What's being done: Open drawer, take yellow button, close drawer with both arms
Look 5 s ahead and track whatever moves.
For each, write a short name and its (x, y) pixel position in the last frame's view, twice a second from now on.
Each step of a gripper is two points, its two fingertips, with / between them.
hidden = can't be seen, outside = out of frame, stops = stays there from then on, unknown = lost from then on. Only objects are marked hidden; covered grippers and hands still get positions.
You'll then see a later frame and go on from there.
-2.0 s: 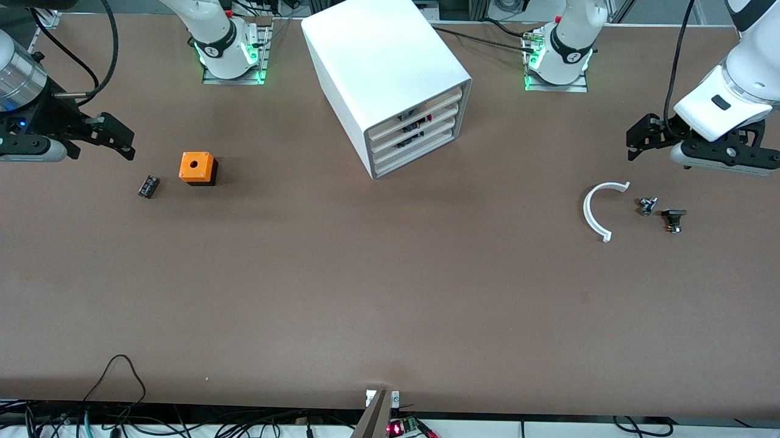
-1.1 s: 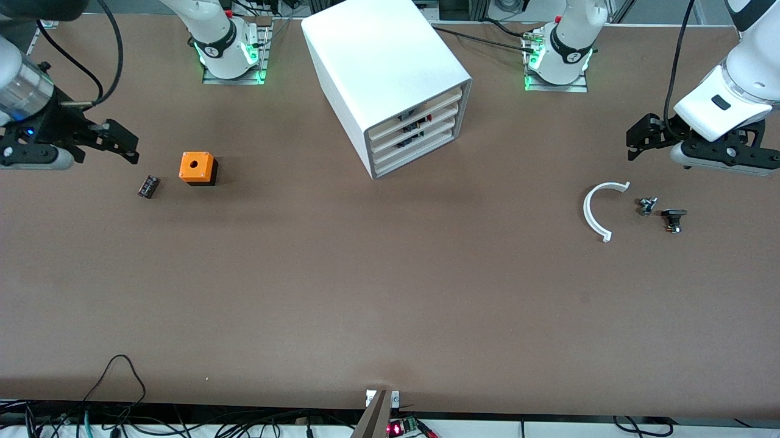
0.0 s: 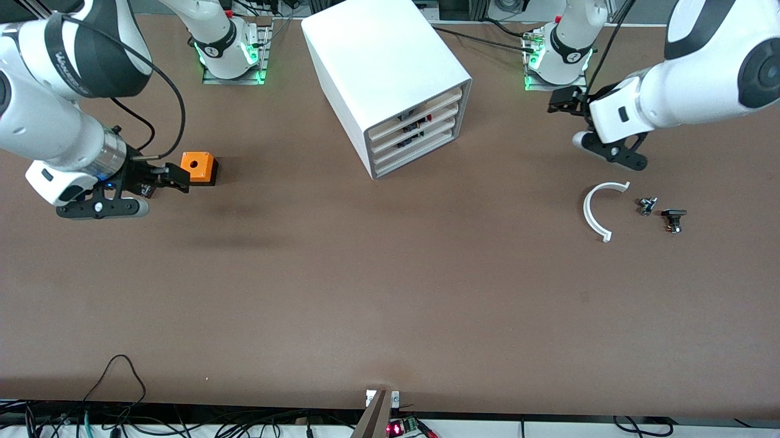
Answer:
white top drawer: (401, 89) (401, 89) (401, 89) (401, 89) (401, 89) (401, 89) (401, 89) (409, 102) (426, 128) (429, 134) (429, 134)
robot's left gripper: (551, 109)/(588, 125) (513, 105)/(540, 126) (494, 116)/(511, 140) (474, 120)/(483, 139) (452, 111)/(458, 122) (443, 102)/(448, 114) (436, 100)/(438, 105) (443, 110)/(444, 114) (468, 148)/(469, 151) (472, 146)/(477, 162) (517, 134)/(533, 153)
robot's right gripper: (141, 191)/(185, 189) (147, 202)/(190, 200) (162, 216)/(205, 212) (204, 206)/(244, 211) (237, 190)/(272, 206) (251, 183)/(281, 204) (259, 183)/(289, 203) (287, 170)/(320, 186) (335, 158)/(365, 179) (388, 146)/(415, 172) (415, 138)/(439, 164)

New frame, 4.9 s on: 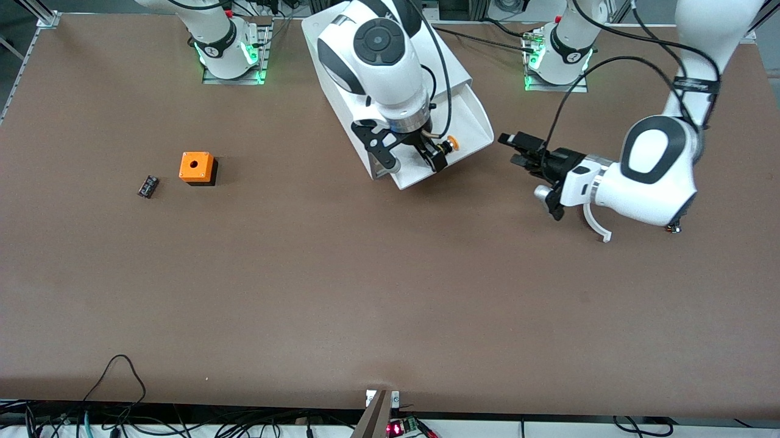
white top drawer: (429, 134) (429, 134) (429, 134) (429, 134) (429, 134) (429, 134) (428, 133) (425, 128) (416, 114) (403, 93) (401, 89)
yellow-capped push button: (441, 151) (441, 151) (439, 152) (402, 165) (365, 177) (298, 194) (203, 213) (162, 229) (155, 242) (179, 252) (183, 255)
robot's left gripper: (499, 138)/(510, 157) (553, 130)/(580, 146) (600, 150)/(645, 162) (609, 166)/(656, 176) (603, 173)/(651, 173) (524, 215)/(563, 203) (465, 210)/(499, 195) (437, 190)/(469, 176) (411, 160)/(444, 149) (398, 141)/(431, 130) (396, 136)/(428, 124)
robot's right gripper: (411, 140)/(436, 167) (422, 136)/(447, 160) (430, 147)/(441, 158) (429, 158)/(437, 168) (391, 177)/(402, 186) (282, 195)/(296, 198) (192, 217)/(207, 217) (142, 236)/(156, 235) (143, 245)/(156, 244) (174, 257)/(185, 257) (174, 263)/(200, 261)

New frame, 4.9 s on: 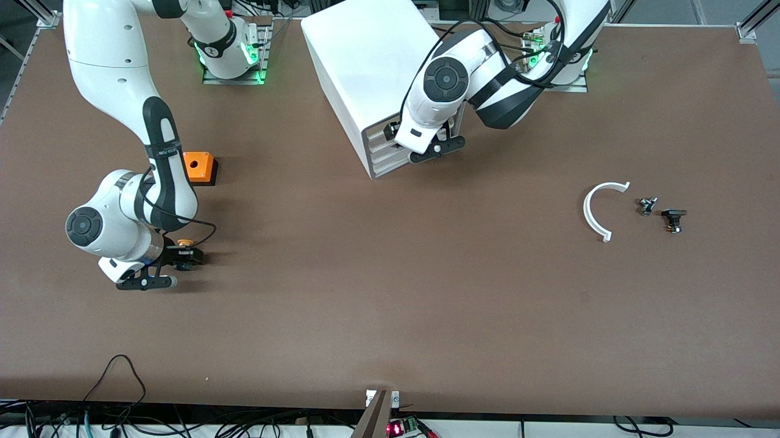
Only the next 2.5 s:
robot's left gripper: (396, 136)/(428, 125) (396, 134)/(428, 123) (396, 134)/(429, 123) (444, 168)/(482, 162) (524, 182)/(568, 185) (594, 181)/(643, 192)
robot's right gripper: (175, 261)/(197, 260) (164, 252)/(199, 246) (131, 221)/(173, 219) (111, 186)/(154, 188) (99, 164)/(144, 166) (103, 145)/(148, 147)

